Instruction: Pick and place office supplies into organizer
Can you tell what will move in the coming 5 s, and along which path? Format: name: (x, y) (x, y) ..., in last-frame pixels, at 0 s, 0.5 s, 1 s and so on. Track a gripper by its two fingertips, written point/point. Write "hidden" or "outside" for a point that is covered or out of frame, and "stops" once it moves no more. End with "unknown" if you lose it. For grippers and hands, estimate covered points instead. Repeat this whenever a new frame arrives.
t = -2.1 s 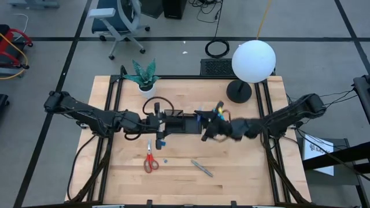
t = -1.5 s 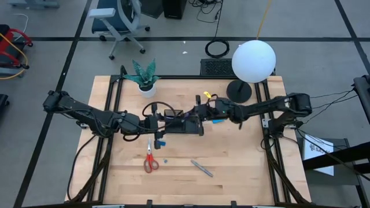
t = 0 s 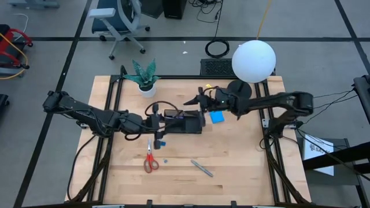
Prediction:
grey marker: (202, 168) (202, 168) (202, 168) (202, 168) (202, 168) (202, 168) (204, 169) (205, 168) (203, 166) (208, 163) (211, 154)
robot's left gripper: (176, 122)/(177, 129) (178, 131)/(177, 138) (186, 140)/(184, 148) (194, 152)/(191, 158) (195, 159)/(191, 166) (196, 161)/(193, 167) (196, 158)/(193, 163) (194, 160)/(194, 161) (192, 158)/(191, 159) (196, 152)/(196, 153) (191, 151)/(191, 152)
robot's right gripper: (183, 111)/(183, 104) (199, 109)/(199, 103) (201, 106)/(202, 100) (202, 107)/(202, 101) (203, 107)/(204, 100) (203, 107)/(204, 100) (204, 107)/(204, 100) (203, 107)/(204, 100) (205, 108)/(205, 101) (212, 120)/(211, 112) (214, 127)/(213, 119)

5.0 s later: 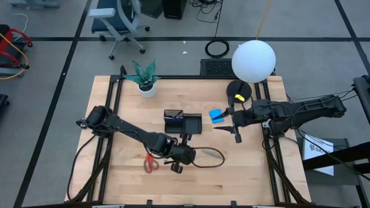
grey marker: (211, 154) (214, 143) (217, 133) (216, 128) (217, 125) (218, 125) (217, 126) (215, 124) (205, 118) (199, 116) (195, 117)
robot's left gripper: (191, 151)/(191, 152) (184, 134)/(185, 135) (170, 124)/(170, 125) (160, 117)/(160, 120) (160, 117)/(160, 120) (160, 116)/(160, 120) (160, 116)/(160, 119) (160, 116)/(160, 120) (160, 117)/(161, 120) (163, 120)/(163, 123) (172, 126)/(172, 131)
robot's right gripper: (214, 127)/(213, 119) (217, 124)/(217, 117) (224, 132)/(224, 126) (225, 129)/(224, 124) (222, 126)/(221, 120) (226, 127)/(225, 122) (227, 127)/(227, 126) (223, 125)/(223, 125) (213, 121)/(213, 120) (199, 115)/(199, 114) (192, 118)/(192, 117)

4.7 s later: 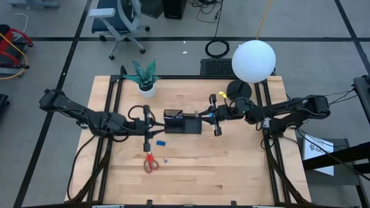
grey marker: (197, 115) (193, 118) (190, 120) (188, 121) (182, 123) (175, 125) (173, 123) (172, 124) (172, 131) stops
robot's left gripper: (169, 126)/(169, 129) (171, 117)/(172, 126) (178, 112)/(179, 122) (182, 115)/(183, 125) (183, 117)/(183, 126) (183, 117)/(183, 127) (183, 121)/(183, 123) (181, 124)/(181, 126) (181, 127)/(181, 129) stops
robot's right gripper: (196, 117)/(196, 116) (190, 120)/(190, 119) (190, 122)/(190, 121) (189, 122)/(189, 121) (179, 126)/(179, 125) (177, 126)/(177, 125) (176, 125)/(176, 123) (180, 124)/(180, 118) (188, 131)/(188, 126) (181, 136)/(180, 140) (175, 140)/(175, 144)

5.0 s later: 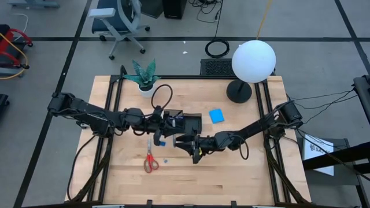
grey marker: (174, 133) (176, 133) (177, 131) (187, 121) (191, 118) (187, 120) (185, 118) (184, 117) (184, 116) stops
robot's left gripper: (184, 128)/(183, 129) (185, 130)/(185, 131) (185, 129)/(184, 132) (178, 124)/(177, 129) (171, 120)/(171, 125) (171, 117)/(171, 123) stops
robot's right gripper: (175, 140)/(175, 144) (172, 140)/(172, 141) (174, 137)/(174, 138) (180, 126)/(180, 126) (188, 117)/(189, 116) (183, 123)/(183, 121) (185, 116)/(185, 114) (185, 114)/(185, 113) (186, 113)/(185, 112) (184, 114)/(184, 112) (184, 105)/(184, 104)

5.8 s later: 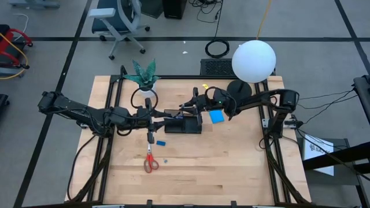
robot's right gripper: (179, 107)/(179, 106) (179, 109)/(178, 108) (179, 109)/(178, 108) (178, 111)/(177, 110) (178, 112)/(178, 111) (177, 113)/(177, 112) (178, 112)/(178, 110) (178, 112)/(178, 107) (178, 111)/(178, 106) (190, 115)/(190, 110) (212, 117)/(212, 113)

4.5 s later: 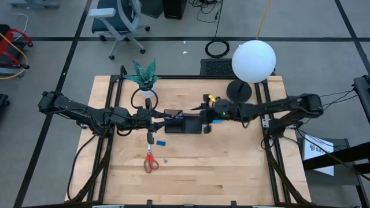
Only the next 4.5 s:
blue sticky note pad: (216, 116) (216, 116) (216, 116) (216, 116) (215, 114) (215, 113) (214, 112) (211, 113) (202, 118) (195, 122)
robot's right gripper: (190, 115)/(190, 110) (212, 117)/(212, 113) (220, 122)/(219, 118) (218, 124)/(217, 119) (215, 120)/(215, 116) (216, 119)/(216, 119) (215, 116)/(215, 116) (212, 116)/(212, 116) (201, 124)/(201, 124) (193, 126)/(193, 126)

